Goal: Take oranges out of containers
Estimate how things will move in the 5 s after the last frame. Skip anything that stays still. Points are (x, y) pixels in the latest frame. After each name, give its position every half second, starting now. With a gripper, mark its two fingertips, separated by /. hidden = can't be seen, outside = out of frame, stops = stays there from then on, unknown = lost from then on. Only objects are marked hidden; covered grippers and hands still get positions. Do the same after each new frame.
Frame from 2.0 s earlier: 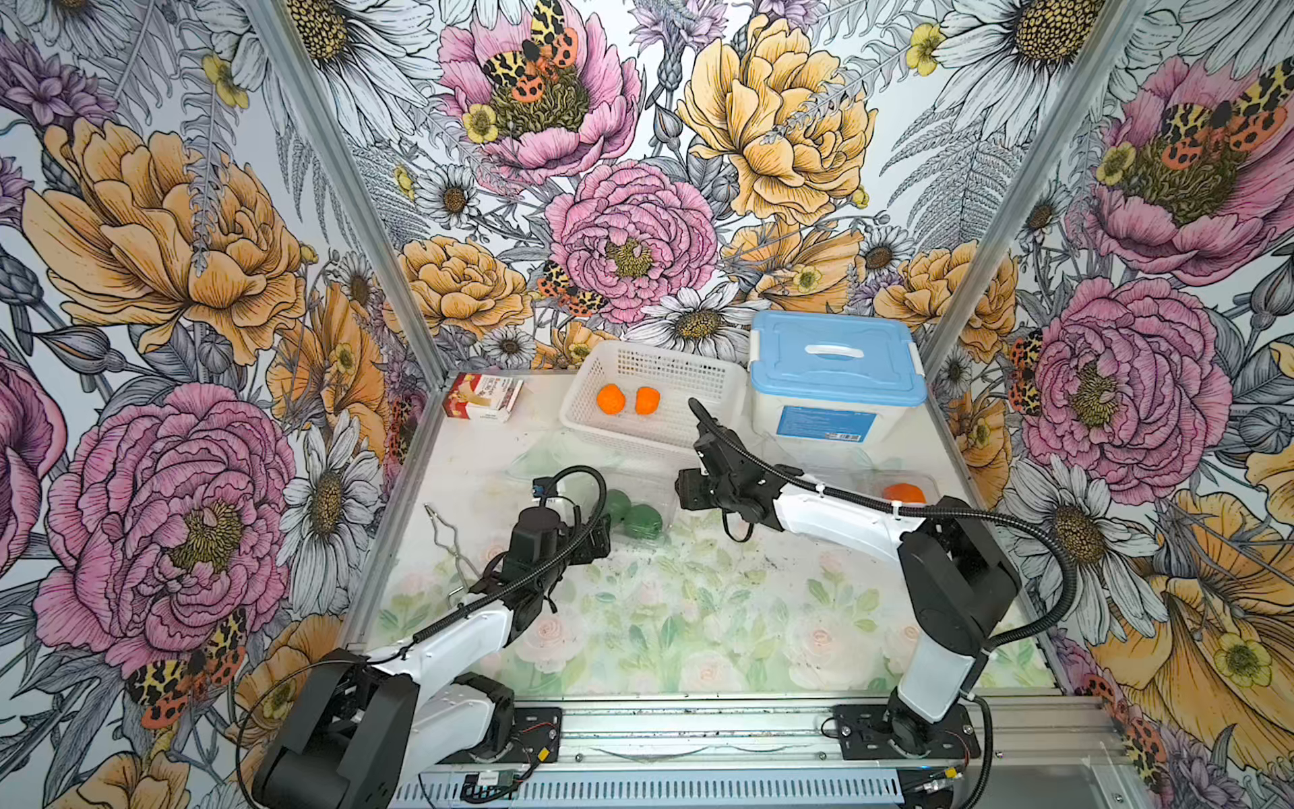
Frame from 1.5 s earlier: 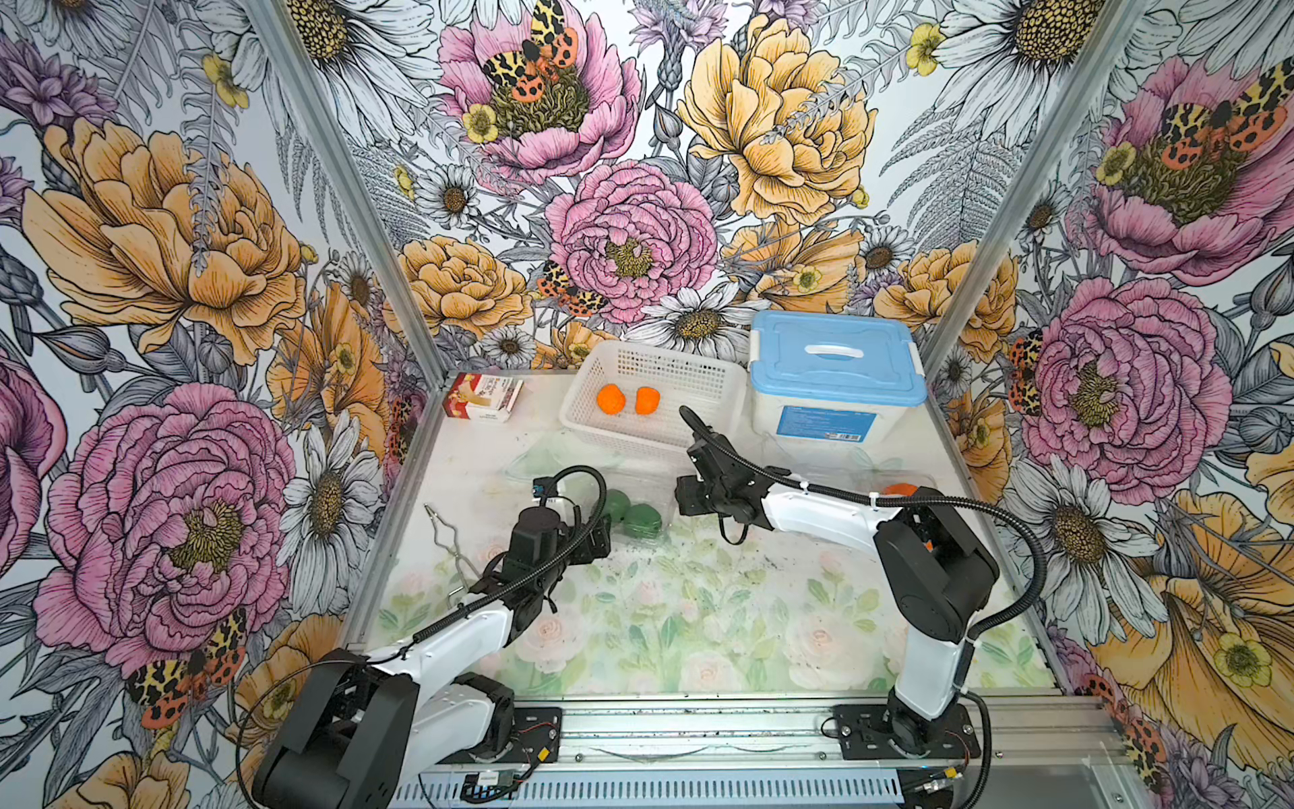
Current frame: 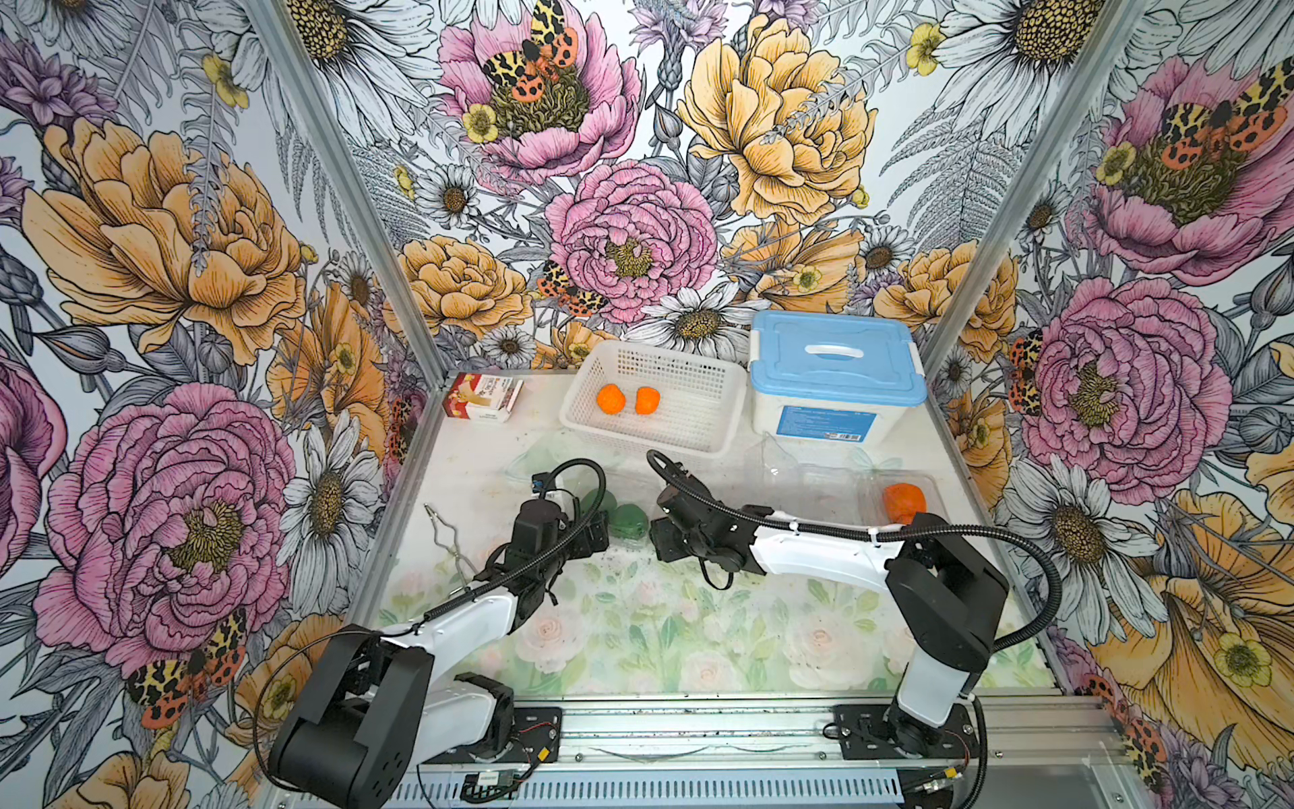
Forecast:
clear plastic clamshell container: (621, 512) (617, 508) (618, 508) (636, 510) (657, 513) (666, 515) (662, 521) stops
green round fruit: (602, 506) (599, 506) (598, 507) (616, 508) (638, 509) (647, 510) (645, 515) (650, 517) stops
green round fruit: (629, 522) (629, 522) (629, 522) (646, 525) (668, 528) (677, 530) (670, 538) (662, 546) stops
robot's left gripper: (560, 521)/(606, 514) (544, 517)/(589, 503) (547, 495)/(590, 479) (607, 471)/(650, 463) (624, 463)/(669, 465) (569, 495)/(621, 496) (544, 524)/(593, 518) (562, 527)/(609, 523) (571, 506)/(616, 500) (575, 509)/(619, 505) (586, 508)/(619, 507)
robot's right gripper: (651, 534)/(678, 527) (645, 542)/(672, 535) (667, 536)/(696, 530) (696, 533)/(725, 528) (717, 520)/(746, 516) (698, 480)/(726, 476) (697, 489)/(724, 486) (700, 517)/(727, 514) (703, 519)/(730, 518) (709, 508)/(737, 509) (708, 509)/(735, 510)

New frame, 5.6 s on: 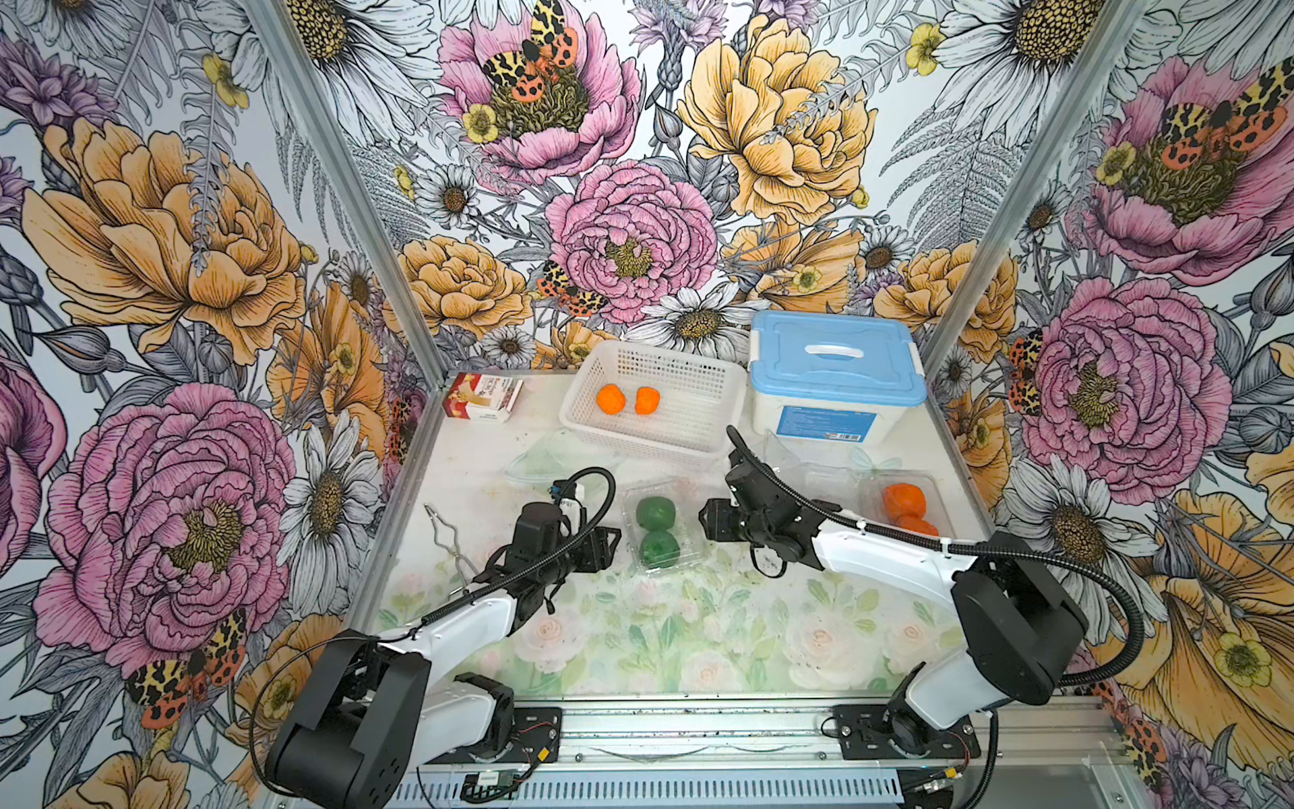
robot's left gripper: (591, 534)/(620, 534) (608, 548)/(637, 549) (608, 552)/(637, 550) (606, 550)/(634, 546) (609, 547)/(637, 541) (613, 537)/(634, 533) (617, 544)/(632, 541) (622, 546)/(636, 543) (623, 546)/(639, 542) (622, 548)/(642, 542) (637, 534)/(639, 534)
robot's right gripper: (701, 515)/(727, 516) (697, 518)/(723, 519) (691, 524)/(717, 523) (688, 524)/(713, 524) (685, 526)/(710, 525) (681, 525)/(706, 524) stops

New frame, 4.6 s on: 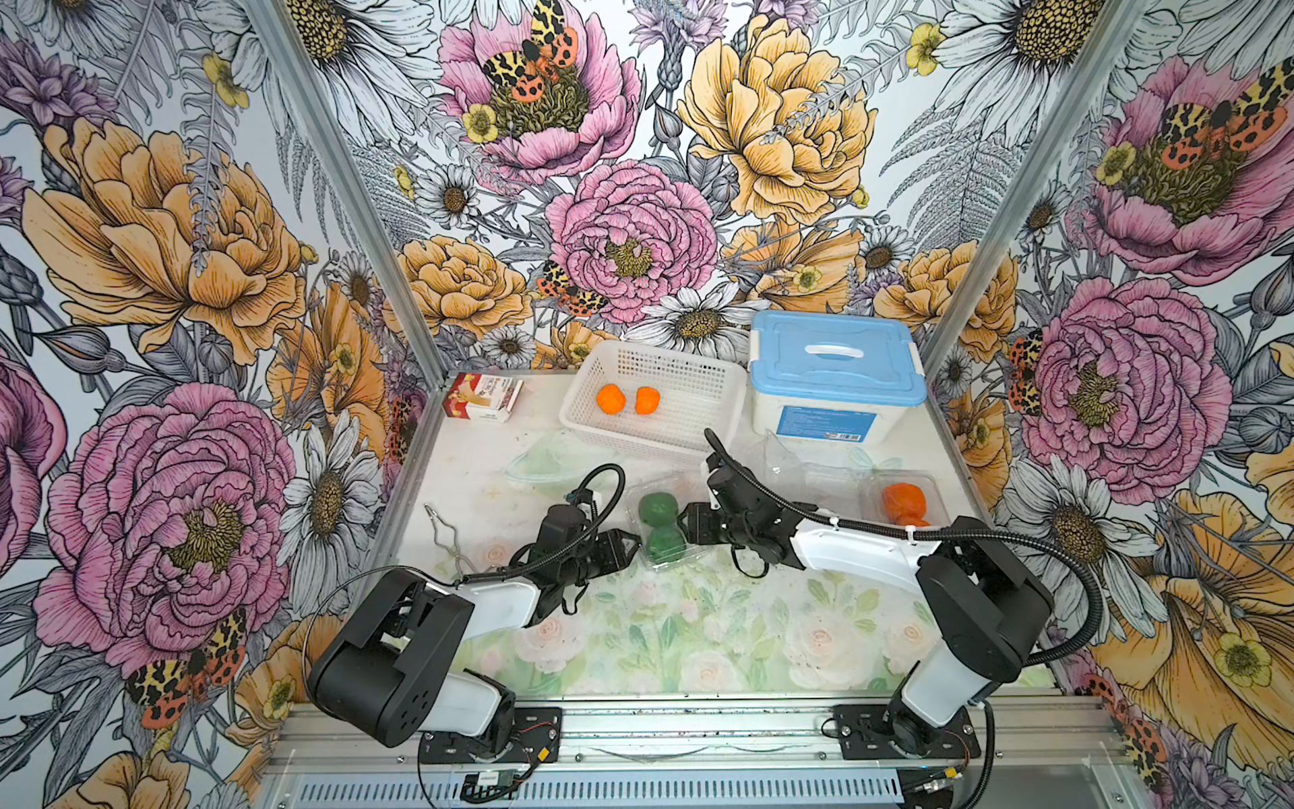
robot's left gripper: (625, 547)/(641, 542) (639, 532)/(640, 532) (641, 531)/(642, 530) (640, 523)/(641, 523) (636, 521)/(638, 521) stops
robot's right gripper: (678, 521)/(702, 520) (677, 519)/(701, 519) (682, 521)/(707, 521) (688, 517)/(730, 516) (697, 517)/(743, 516) (676, 508)/(713, 505) (644, 519)/(676, 511) (639, 520)/(670, 511) (638, 521)/(669, 511) stops

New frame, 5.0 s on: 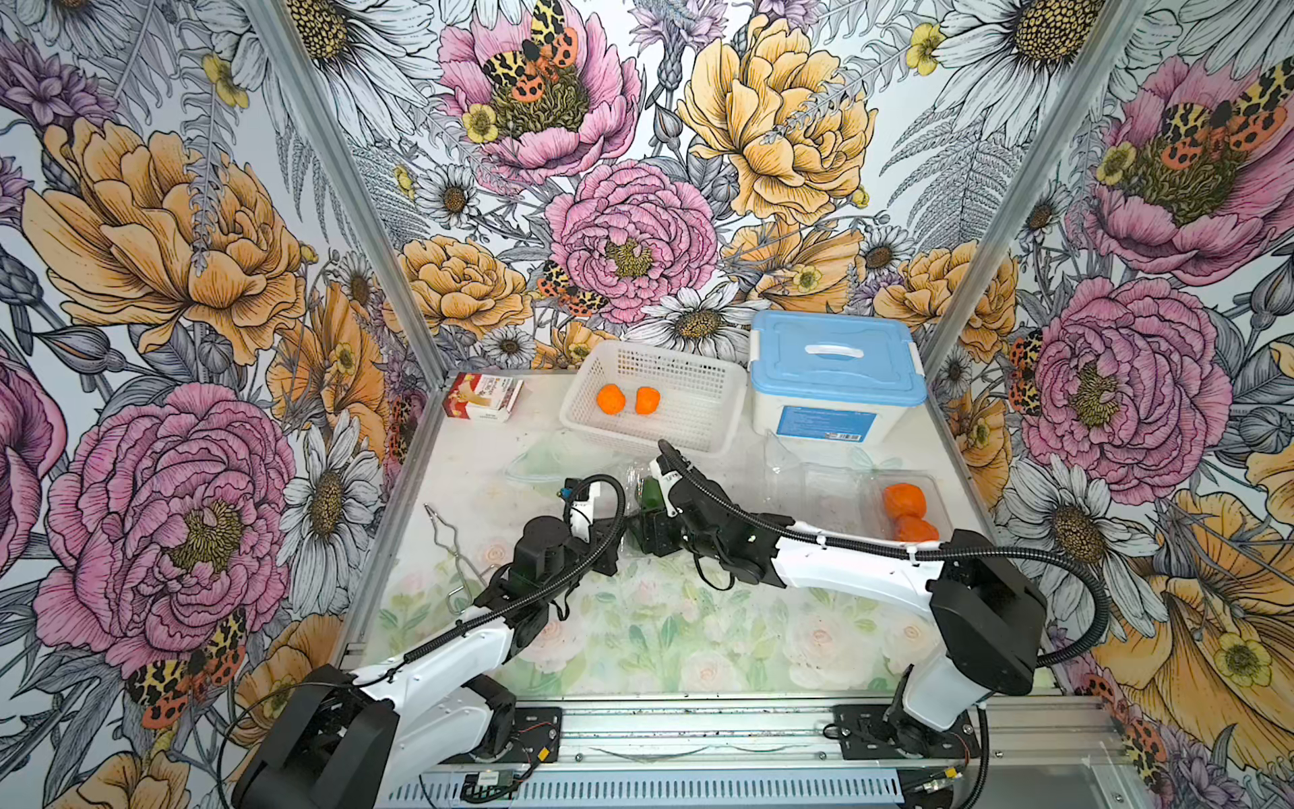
robot's left gripper: (627, 520)/(629, 521) (630, 525)/(631, 526) (629, 525)/(630, 526) (623, 524)/(624, 524) (611, 514)/(612, 514) (612, 507)/(613, 507) (610, 504)/(611, 504) (602, 518)/(618, 516) (590, 511)/(618, 509) (576, 511)/(607, 510) (564, 514)/(605, 510)
robot's right gripper: (629, 520)/(660, 511) (634, 518)/(661, 510) (646, 515)/(648, 515) (648, 514)/(649, 513) (655, 509)/(656, 508) (665, 505)/(666, 505) (671, 507)/(680, 506) (677, 509)/(693, 507) (687, 504)/(713, 502) (707, 488)/(737, 487) (686, 482)/(717, 479)

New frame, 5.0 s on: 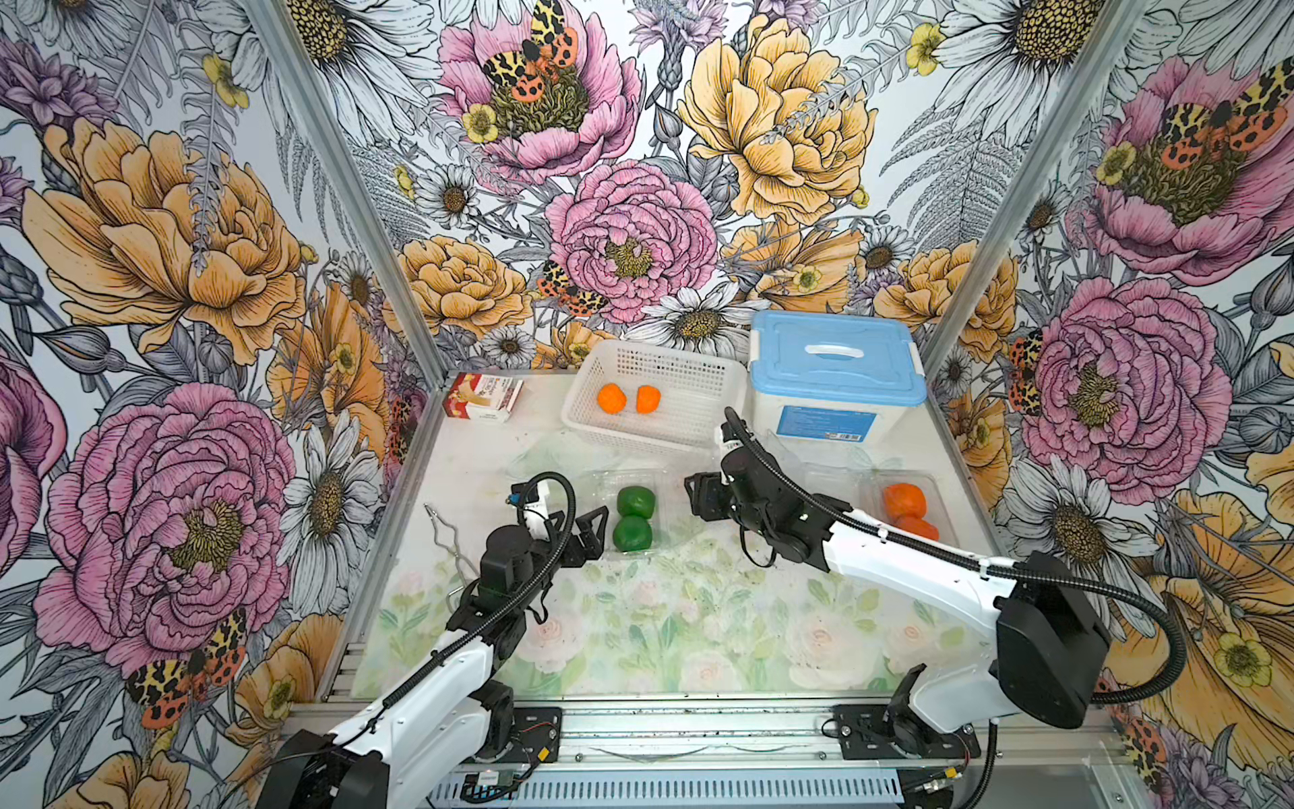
clear plastic clamshell container: (659, 514) (657, 514) (657, 514) (657, 514) (661, 514) (661, 514) (672, 515) (684, 517) stops
green round fruit: (635, 502) (635, 502) (635, 502) (631, 502) (627, 502) (631, 498) (645, 467) (674, 432) (681, 433) (614, 421) (623, 426)
green round fruit: (633, 534) (633, 534) (633, 534) (633, 534) (639, 534) (639, 534) (647, 534) (657, 533) stops
robot's right gripper: (686, 482)/(717, 479) (629, 485)/(656, 481) (624, 500)/(651, 495) (620, 500)/(649, 494) (619, 497)/(645, 492) (624, 494)/(648, 489) (641, 461)/(668, 456) (677, 416)/(704, 413) (685, 404)/(720, 402) (692, 426)/(726, 423) (672, 473)/(700, 467)

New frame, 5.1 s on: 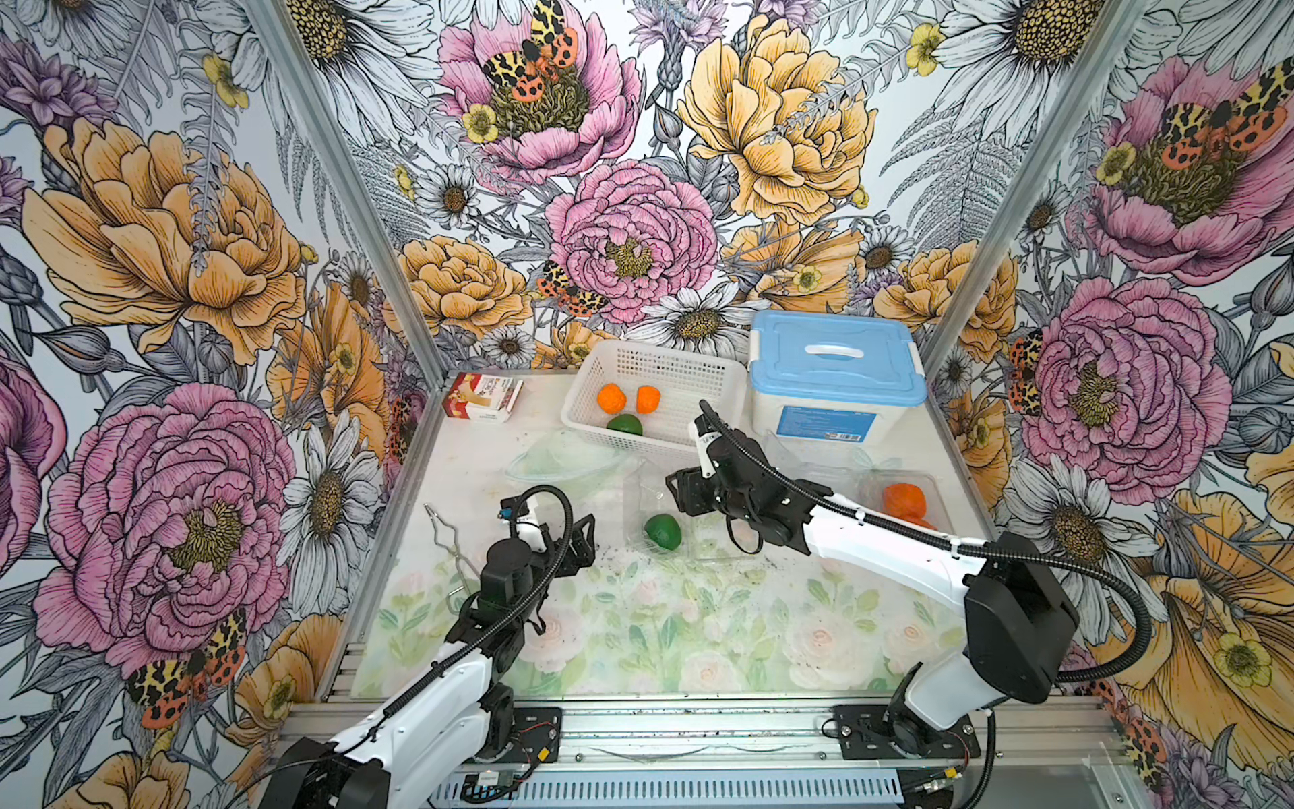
clear plastic clamshell container: (692, 518) (687, 520) (658, 542) (655, 540) (653, 542) (655, 542) (661, 544) stops
green round fruit: (663, 532) (661, 534) (669, 568) stops
robot's left gripper: (548, 526)/(592, 518) (548, 525)/(592, 518) (548, 527)/(592, 519) (548, 525)/(592, 518) (569, 528)/(612, 529) (563, 565)/(608, 561) (563, 577)/(608, 569) (579, 557)/(624, 551) (588, 523)/(632, 519) stops
robot's right gripper: (669, 479)/(695, 473) (650, 525)/(676, 519) (644, 537)/(672, 530) (657, 534)/(686, 525) (660, 558)/(688, 546) (664, 557)/(694, 545) (672, 560)/(701, 548) (668, 569)/(695, 556) (665, 574)/(691, 561) (657, 572)/(686, 558) (653, 565)/(678, 555)

